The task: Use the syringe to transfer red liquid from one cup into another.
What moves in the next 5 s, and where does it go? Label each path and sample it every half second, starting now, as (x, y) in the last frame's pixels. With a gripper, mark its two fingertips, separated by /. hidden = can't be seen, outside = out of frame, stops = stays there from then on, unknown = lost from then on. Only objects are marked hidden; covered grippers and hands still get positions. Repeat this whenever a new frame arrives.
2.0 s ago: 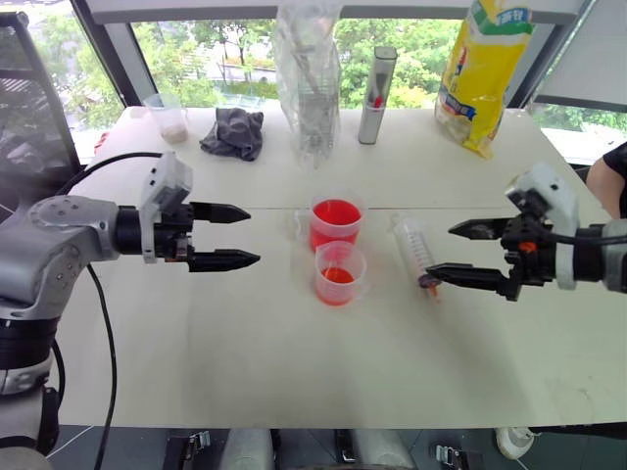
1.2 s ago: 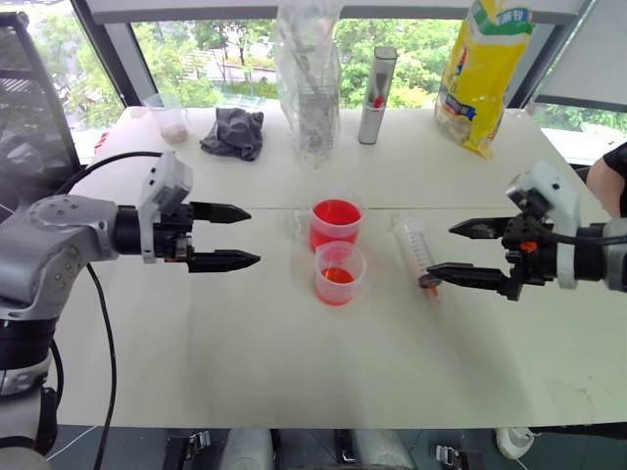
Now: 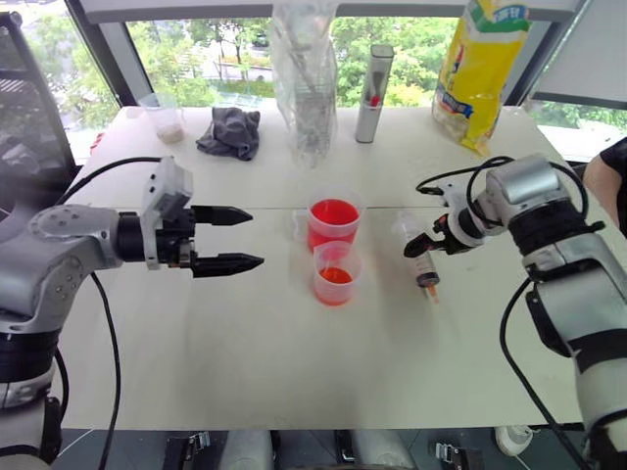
clear syringe with orange tip: (417, 254) (422, 253) (419, 197) (380, 155) (333, 160) (330, 170) (329, 177) (328, 179) (331, 177) stops
left gripper: (254, 217)/(265, 260) (251, 219)/(264, 261) (251, 203)/(264, 246) (254, 186)/(267, 227) (260, 174)/(271, 215) (293, 142)/(307, 186) (320, 131)/(332, 169) (336, 137)/(345, 155) (341, 140)/(345, 145) (346, 134)/(351, 139) (346, 132)/(351, 137)
right gripper: (404, 255)/(415, 241) (404, 253)/(412, 241) (401, 194)/(411, 191) (361, 157)/(378, 148) (315, 161)/(339, 145) (314, 173)/(336, 158) (313, 182)/(334, 165) (310, 183)/(332, 167) (313, 183)/(335, 168) (317, 181)/(340, 167) (316, 186)/(339, 171)

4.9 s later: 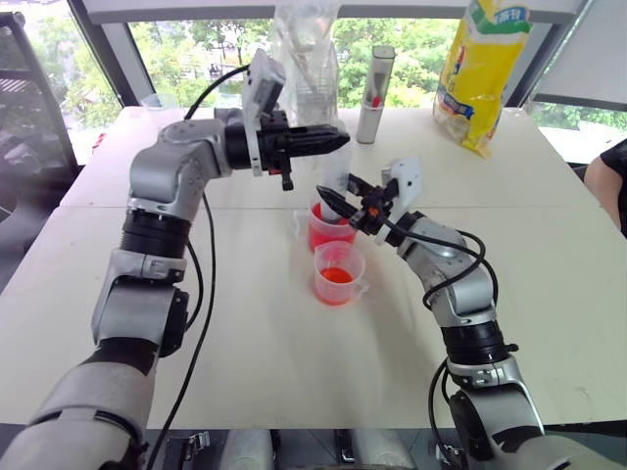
clear syringe with orange tip: (335, 176) (335, 174) (334, 173) (334, 165) (326, 165) (331, 150) (336, 163) (337, 190) (338, 190) (340, 192) (341, 195)
left gripper: (346, 133)/(351, 138) (347, 127)/(352, 132) (347, 122)/(353, 130) (336, 106)/(353, 139) (295, 97)/(316, 133) (278, 91)/(302, 125) (279, 87)/(302, 120) (304, 95)/(320, 132) (313, 103)/(324, 140) (337, 106)/(345, 147) (348, 111)/(355, 154)
right gripper: (316, 186)/(339, 171) (316, 186)/(339, 171) (316, 187)/(338, 172) (316, 180)/(339, 164) (308, 184)/(331, 165) (309, 176)/(335, 156) (315, 193)/(342, 171) (318, 215)/(343, 196) stops

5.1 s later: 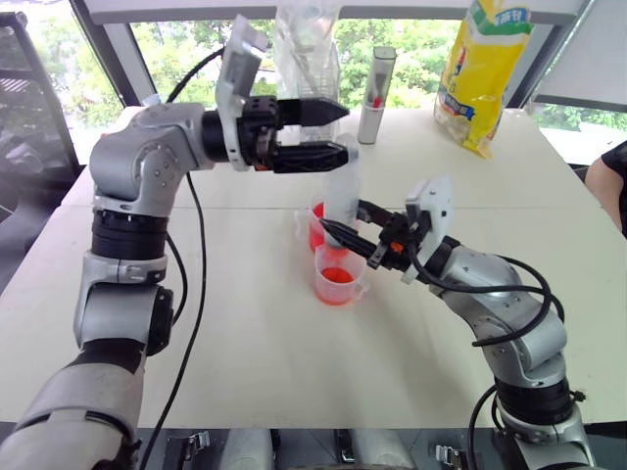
clear syringe with orange tip: (341, 196) (344, 198) (340, 206) (339, 212) (341, 212) (345, 208) (349, 203) (379, 197) (415, 190) (427, 217) (428, 245)
left gripper: (350, 112)/(357, 155) (358, 124)/(362, 156) (356, 150)/(358, 158) (356, 160)/(358, 167) (342, 154)/(346, 169) (320, 137)/(328, 165) (298, 120)/(311, 162) (281, 135)/(294, 173) (283, 157)/(297, 194) (284, 169)/(299, 208) (284, 177)/(299, 216)
right gripper: (319, 219)/(346, 200) (322, 220)/(349, 201) (318, 225)/(344, 206) (318, 227)/(344, 207) (321, 227)/(346, 206) (325, 221)/(350, 200) (329, 215)/(355, 194) (358, 204)/(379, 190) (395, 192)/(408, 185) (405, 215)/(416, 209) (402, 240)/(413, 231)

